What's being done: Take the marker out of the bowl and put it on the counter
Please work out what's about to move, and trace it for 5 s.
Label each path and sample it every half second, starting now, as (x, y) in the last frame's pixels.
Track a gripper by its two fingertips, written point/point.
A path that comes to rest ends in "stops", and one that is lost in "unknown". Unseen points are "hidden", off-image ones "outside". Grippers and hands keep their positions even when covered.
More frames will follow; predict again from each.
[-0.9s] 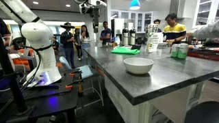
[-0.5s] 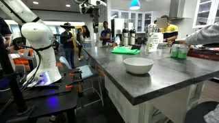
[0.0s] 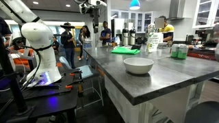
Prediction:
black marker: hidden hidden hidden hidden hidden hidden hidden hidden (136, 61) (130, 53) (126, 52)
gripper: (97, 33)/(96, 33) (103, 32)/(102, 32) (115, 40)/(113, 40) (123, 50)/(121, 48) (130, 60)/(128, 56) (135, 66)/(132, 61) (137, 70)/(134, 66) (136, 69)/(135, 68) (138, 64)/(137, 63) (129, 50)/(129, 49) (124, 48)/(124, 48)

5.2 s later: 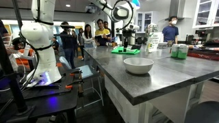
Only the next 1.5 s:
black marker: (125, 52) (128, 57) stops
gripper: (125, 52)/(125, 52) (129, 59)/(129, 58) (129, 58)/(129, 57) (128, 53)/(128, 51)

